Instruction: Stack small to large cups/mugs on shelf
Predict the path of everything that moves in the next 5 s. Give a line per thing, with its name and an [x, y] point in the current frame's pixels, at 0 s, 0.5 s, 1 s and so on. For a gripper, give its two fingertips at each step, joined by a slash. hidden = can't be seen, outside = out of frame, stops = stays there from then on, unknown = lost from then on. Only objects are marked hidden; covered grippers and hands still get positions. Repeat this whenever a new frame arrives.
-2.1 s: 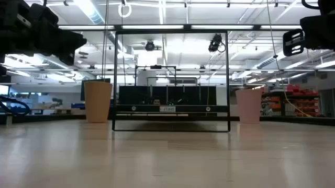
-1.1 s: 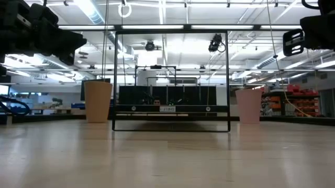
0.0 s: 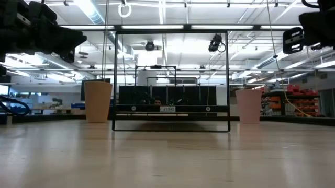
robot's left gripper: [86, 38]/[83, 35] outside outside outside outside [84, 15]/[86, 13] [102, 25]/[104, 23] [115, 29]/[116, 27] [116, 31]/[118, 28] stops
robot's right gripper: [301, 18]/[299, 19] outside outside outside outside outside/[278, 2] outside/[275, 0] outside [231, 32]/[234, 34] [248, 67]/[252, 68] [254, 87]/[257, 87]

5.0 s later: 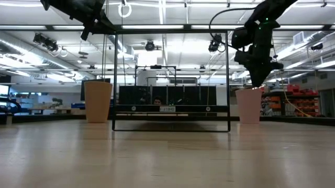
small pink cup: [249, 107] [249, 107] [248, 106] [243, 102] [231, 81] [206, 48] [188, 62] [179, 80] [176, 88] stops
robot's left gripper: [116, 33]/[117, 30] [115, 34]/[117, 31] [115, 34]/[117, 31] [115, 33]/[117, 31] [115, 35]/[116, 33] [114, 36]/[115, 34] [114, 38]/[115, 36] [113, 39]/[114, 37] [115, 47]/[117, 46] [117, 47]/[118, 46] [110, 56]/[111, 55]
robot's right gripper: [254, 87]/[257, 87] [252, 92]/[255, 93] [250, 97]/[253, 98] [250, 97]/[251, 97] [235, 69]/[235, 69] [212, 43]/[212, 43] [193, 54]/[193, 54] [186, 76]/[186, 76] [181, 81]/[181, 81] stops

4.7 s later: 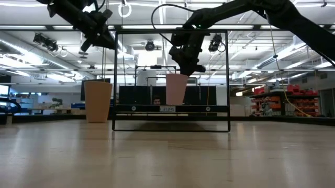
medium orange cup: [98, 102] [98, 102] [98, 102] [98, 102] [98, 102] [98, 102] [98, 102] [99, 102] [101, 101] [104, 97] [121, 82]
robot's left gripper: [116, 48]/[117, 47] [103, 62]/[104, 61] [90, 79]/[94, 76] [85, 84]/[90, 82] [86, 91]/[92, 89] [89, 91]/[93, 89] [91, 90]/[95, 89] [93, 90]/[96, 88] [94, 90]/[96, 89] [96, 88]/[96, 88] [115, 49]/[115, 49]
robot's right gripper: [182, 82]/[182, 82] [183, 82]/[183, 82] [183, 82]/[183, 82] [181, 82]/[181, 82] [182, 82]/[183, 82] [181, 82]/[183, 83] [180, 82]/[182, 84] [181, 84]/[183, 85] [187, 67]/[189, 68] [190, 32]/[192, 35] [220, 38]/[222, 40]

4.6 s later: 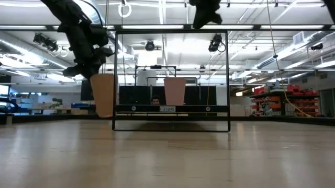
medium orange cup: [105, 96] [125, 78] [146, 60] [164, 52] [171, 72] [173, 79] [173, 83] stops
robot's left gripper: [98, 85]/[98, 85] [118, 41]/[118, 41] [140, 32]/[140, 32] [158, 45]/[158, 45] [167, 63]/[167, 63] [168, 67]/[168, 67] [168, 72]/[168, 72] [167, 72]/[169, 72] [167, 73]/[169, 71] [163, 66]/[167, 63] [129, 40]/[133, 36]
robot's right gripper: [195, 29]/[196, 31] [225, 42]/[227, 44] [234, 66]/[236, 68] [225, 76]/[227, 78] [223, 75]/[225, 77] stops

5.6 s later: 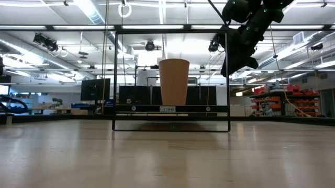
large translucent blue tumbler: hidden hidden hidden hidden hidden hidden hidden hidden hidden [106, 12] [135, 20]
robot's left gripper: outside [31, 2]/outside outside outside outside outside outside outside outside [89, 4]/[89, 4] [123, 13]/[123, 13]
robot's right gripper: [223, 74]/[225, 76] [223, 74]/[225, 76] [225, 74]/[227, 77] [225, 74]/[227, 76] [225, 74]/[227, 76] [225, 73]/[226, 76] [225, 73]/[226, 76] [225, 69]/[227, 72] [232, 42]/[232, 46] [222, 44]/[223, 47] [207, 63]/[207, 63]

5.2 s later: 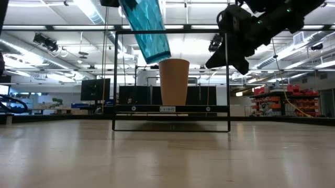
large translucent blue tumbler: [146, 23] [154, 41] [158, 49] [163, 57] [167, 63] [170, 64] [174, 65] stops
robot's left gripper: [133, 16]/[133, 16] [142, 31]/[142, 31] [151, 37]/[151, 37] [149, 48]/[149, 48] [156, 51]/[156, 51] [158, 55]/[158, 55] [160, 55]/[160, 54] [161, 55]/[163, 54] [163, 54]/[166, 51] [169, 24]/[172, 20] [145, 42]/[146, 41]
robot's right gripper: [208, 67]/[208, 67] [205, 69]/[205, 69] [196, 73]/[196, 73] [195, 71]/[195, 71] [195, 72]/[195, 72] [195, 72]/[195, 72] [196, 72]/[196, 72] [198, 75]/[198, 75] [199, 75]/[199, 75] [199, 75]/[199, 75] [201, 69]/[201, 69]

